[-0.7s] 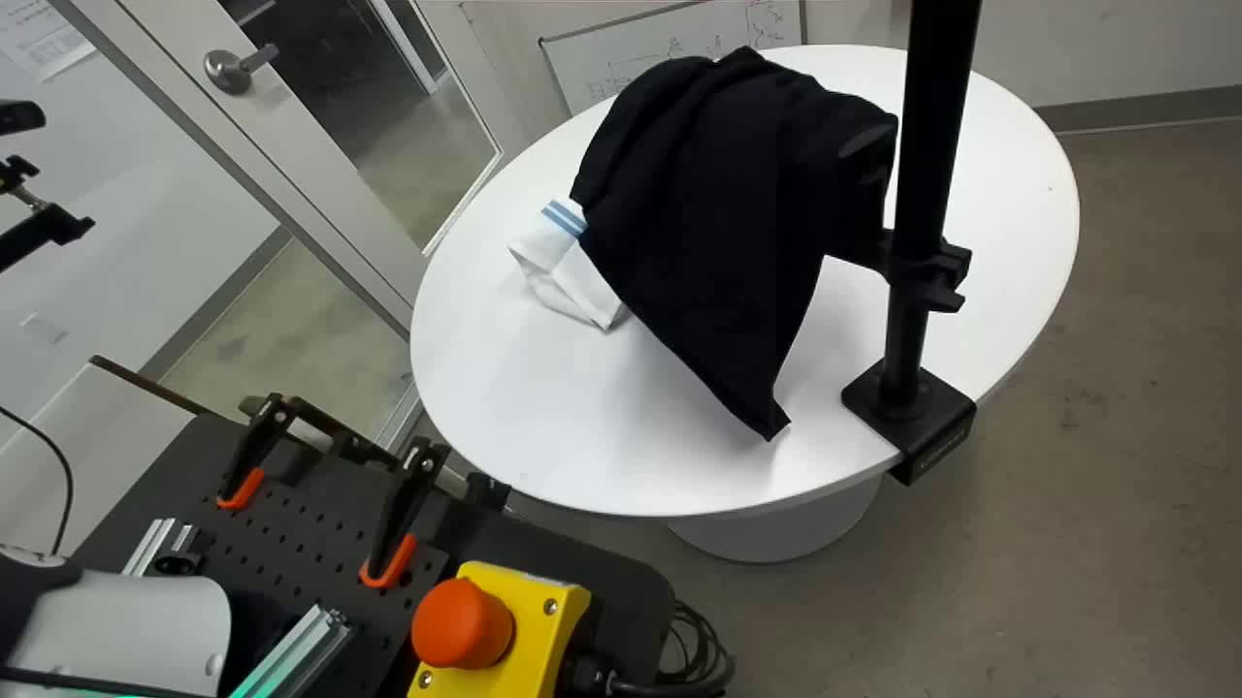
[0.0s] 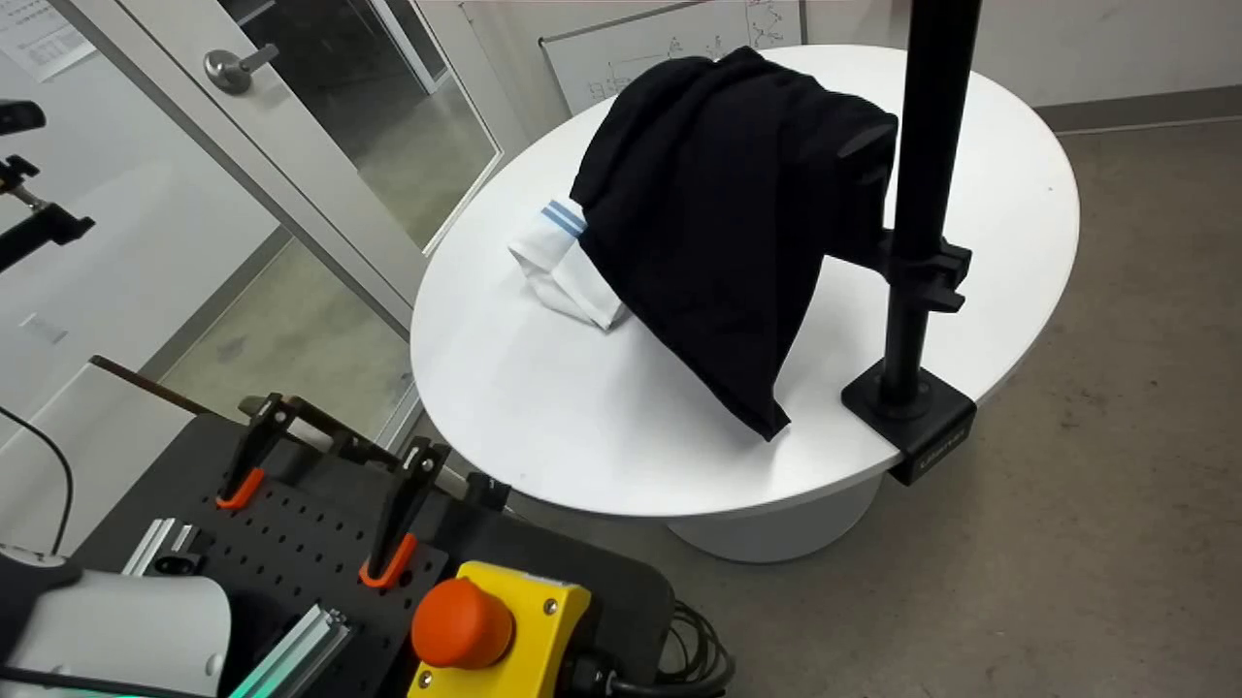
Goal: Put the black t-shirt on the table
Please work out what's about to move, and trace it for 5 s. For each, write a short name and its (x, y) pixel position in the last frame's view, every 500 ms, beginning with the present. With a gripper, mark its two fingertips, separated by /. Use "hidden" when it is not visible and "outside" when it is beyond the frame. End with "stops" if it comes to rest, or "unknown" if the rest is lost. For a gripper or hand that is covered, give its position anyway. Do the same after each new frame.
black t-shirt: (718, 209) (718, 209) (718, 209) (718, 209) (718, 209) (718, 209) (718, 209) (718, 209) (720, 213) (728, 210) (650, 169)
black robot gripper: outside outside outside outside outside outside outside (680, 94)/(664, 69) (685, 124)/(674, 109) (683, 123)/(677, 116) outside

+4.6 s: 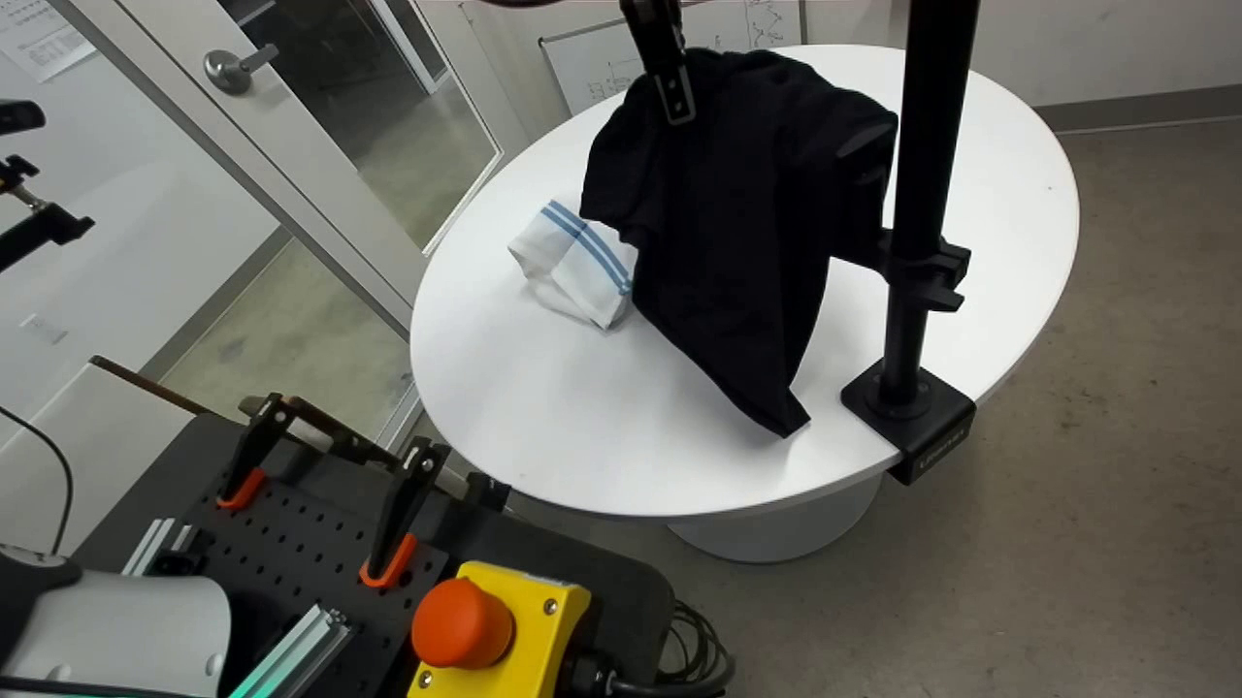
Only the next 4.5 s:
black t-shirt: (730, 209) (630, 159) (531, 109) (430, 66) (299, 131) (338, 185) (397, 227) (420, 205) (455, 253) (487, 299)
black robot gripper: (683, 122)/(677, 116) outside outside outside outside outside (315, 131)/(309, 125) (346, 111)/(337, 105) (352, 93)/(329, 79) (357, 76)/(322, 54)

